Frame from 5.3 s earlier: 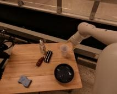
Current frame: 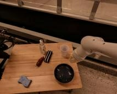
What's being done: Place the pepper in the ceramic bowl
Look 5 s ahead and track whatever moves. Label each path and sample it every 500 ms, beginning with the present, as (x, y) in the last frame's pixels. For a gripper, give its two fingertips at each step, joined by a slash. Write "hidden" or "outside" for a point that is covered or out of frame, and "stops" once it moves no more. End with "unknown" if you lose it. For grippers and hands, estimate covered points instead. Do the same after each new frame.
robot's right gripper: (71, 61)/(71, 62) (70, 62)/(71, 63) (68, 61)/(72, 64) (56, 54)/(67, 62) (45, 52)/(58, 59) (45, 54)/(53, 58) (49, 55)/(57, 60) (39, 53)/(54, 60) (28, 55)/(44, 60) (26, 54)/(42, 59) (28, 56)/(43, 61)

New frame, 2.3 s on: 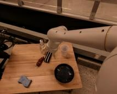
robot's right gripper: (43, 53)/(54, 58) (50, 56)/(56, 59) (44, 54)/(57, 60) (32, 54)/(48, 60) (25, 54)/(41, 59) (28, 55)/(44, 60) (25, 55)/(40, 60) (26, 56)/(41, 61) (25, 55)/(40, 61) (27, 57)/(41, 63) (28, 59)/(42, 65)

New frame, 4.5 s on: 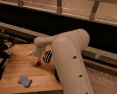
dark red pepper: (40, 62) (40, 61) (39, 61) (39, 61) (39, 60) (38, 60) (38, 60) (40, 60) (42, 61) (45, 61) (47, 62)
robot's right gripper: (27, 57)/(41, 63) (28, 59)/(42, 65) (31, 60)/(43, 66) (33, 60)/(44, 67) (35, 63)/(40, 66) (37, 63)/(37, 64) (37, 63)/(37, 63) (36, 62)/(36, 62) (38, 61)/(39, 61) (44, 60)/(44, 61) (45, 62)/(45, 63)

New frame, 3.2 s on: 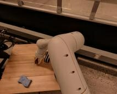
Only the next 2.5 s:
dark red pepper: (38, 60) (41, 60) (43, 61) (46, 62) (48, 62) (51, 63)
robot's right gripper: (36, 62)/(37, 63) (36, 62)/(37, 62) (41, 60)/(41, 61) (44, 61)/(44, 61) (46, 63)/(47, 63) (48, 64)/(49, 65)

